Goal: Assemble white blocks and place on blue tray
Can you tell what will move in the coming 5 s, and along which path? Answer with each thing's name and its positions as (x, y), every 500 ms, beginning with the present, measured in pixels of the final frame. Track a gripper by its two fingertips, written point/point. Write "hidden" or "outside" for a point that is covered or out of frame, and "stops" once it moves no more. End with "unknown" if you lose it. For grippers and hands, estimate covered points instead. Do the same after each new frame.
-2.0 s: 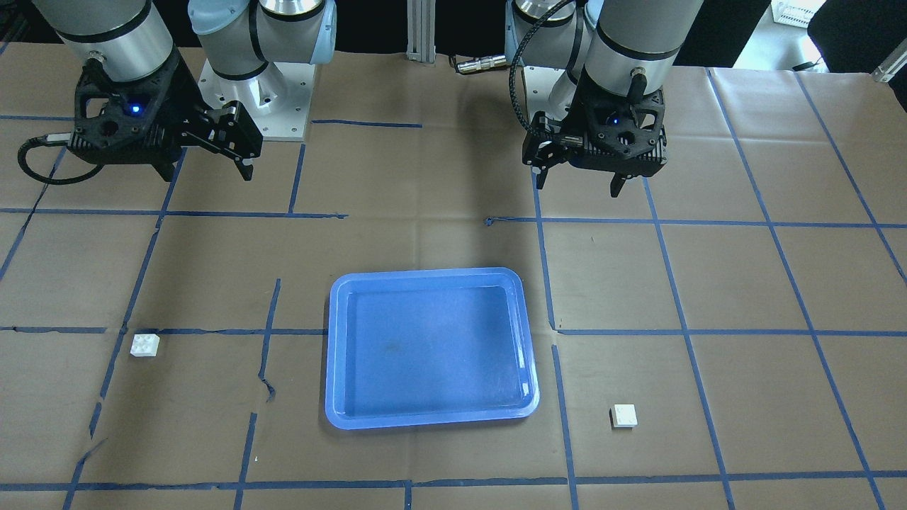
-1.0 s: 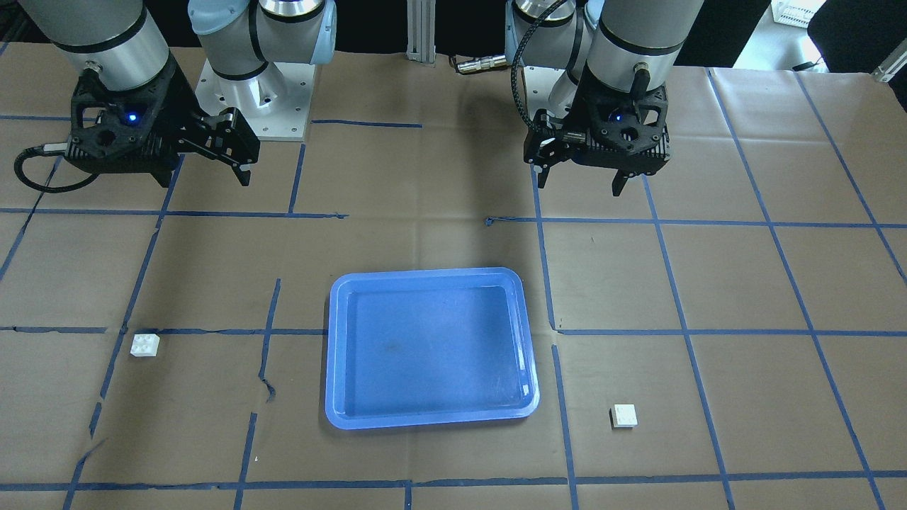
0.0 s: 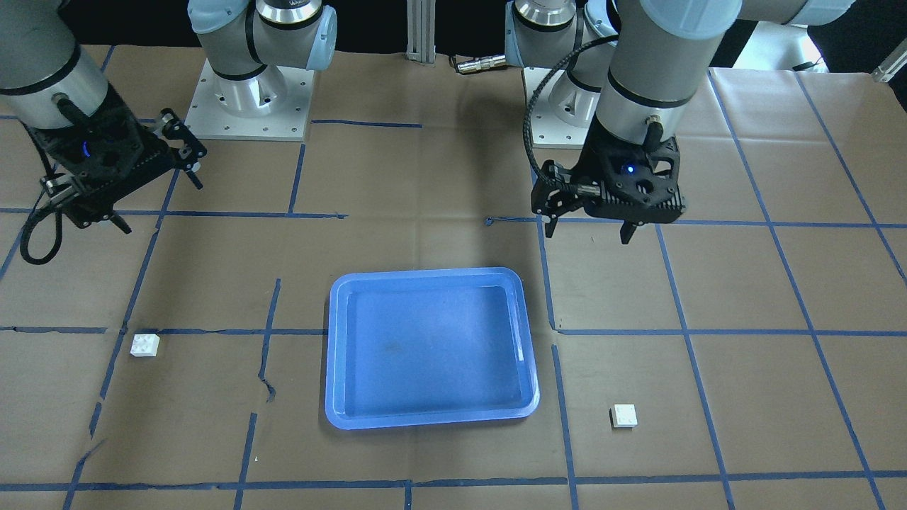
robot's left gripper: (621, 243)/(553, 237) (665, 349)/(601, 351) (656, 414)/(600, 411) (649, 421)/(598, 417) (648, 421)/(611, 418) (641, 420)/(621, 419) (590, 397)/(569, 389) (501, 369)/(490, 352) (453, 349)/(451, 330) (448, 345)/(446, 327) (440, 345)/(439, 323)
robot's right gripper: (197, 188)/(132, 227) (130, 225)/(79, 280) (95, 266)/(66, 327) (105, 300)/(82, 358) (119, 319)/(101, 374) (134, 328)/(118, 381) (146, 321)/(132, 372) (147, 318)/(135, 367) (147, 322)/(138, 361) (140, 337)/(135, 357) (120, 334)/(113, 355)

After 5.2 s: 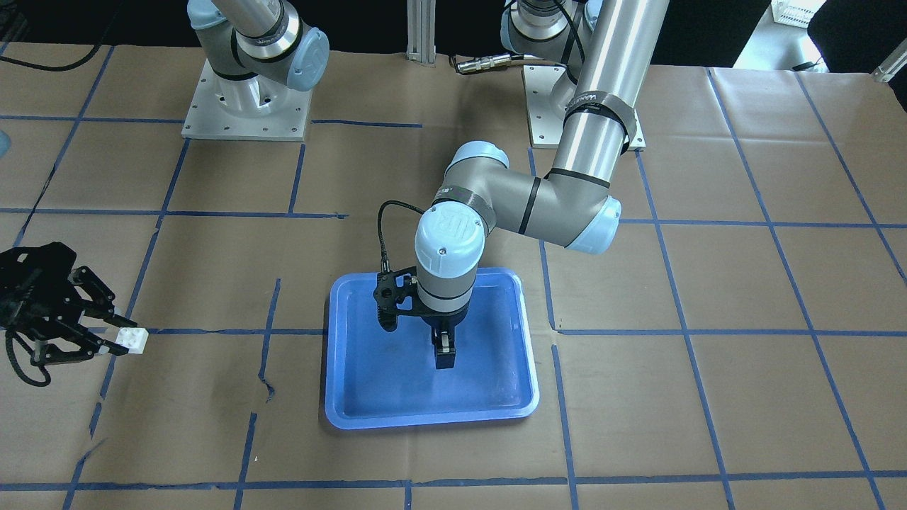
white block: (132, 340) (208, 336) (284, 332) (351, 332) (398, 342) (413, 341) (417, 339) (421, 336) stops
robot's left gripper: (440, 353)/(437, 316) (460, 333)/(450, 284) (522, 258)/(501, 207) (589, 235)/(545, 193) (622, 219)/(557, 198) (625, 190)/(557, 182) (631, 185)/(563, 179) (636, 189)/(568, 188) stops
robot's right gripper: (133, 329)/(125, 351) (186, 322)/(181, 344) (274, 315)/(271, 337) (356, 321)/(354, 342) (398, 333)/(396, 353) (416, 331)/(414, 350) (419, 327)/(418, 345) (424, 324)/(423, 343) stops

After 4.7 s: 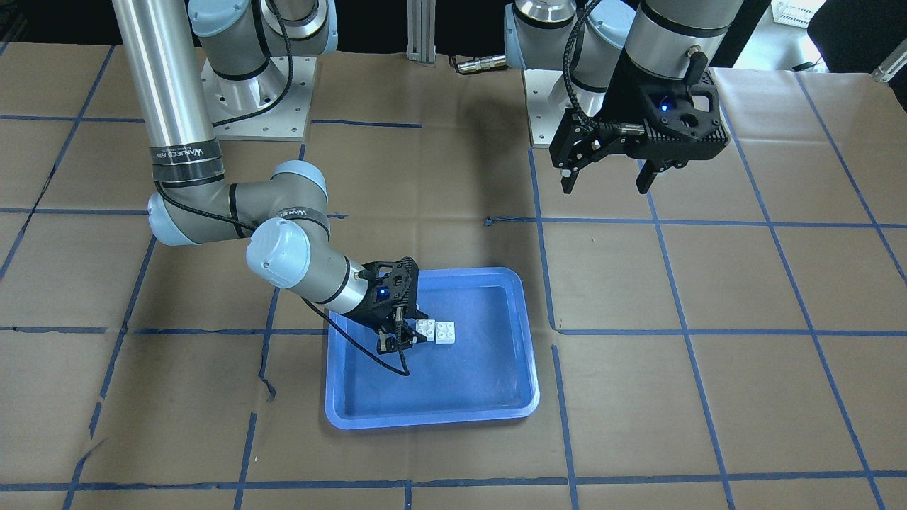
robot's right gripper: (425, 321)/(423, 339) (426, 322)/(425, 340) (426, 322)/(425, 340) (427, 321)/(426, 340) (428, 321)/(426, 339) (427, 320)/(426, 341) (428, 320)/(426, 343) (428, 315)/(423, 350) (415, 308)/(398, 358) (365, 298)/(333, 350) (297, 270)/(239, 311)

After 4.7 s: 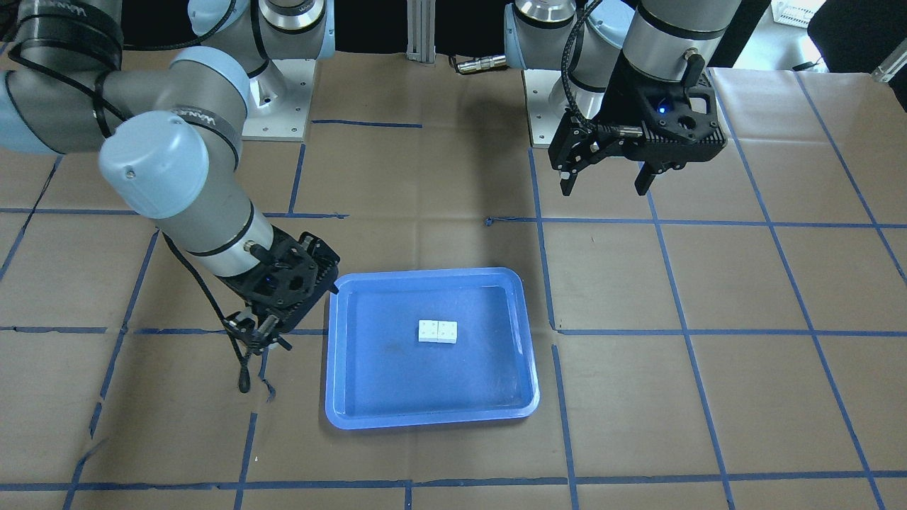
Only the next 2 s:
robot's right gripper: (336, 292)/(294, 343) (281, 249)/(215, 278) (265, 204)/(195, 205) (254, 188)/(183, 182) (254, 188)/(182, 182)

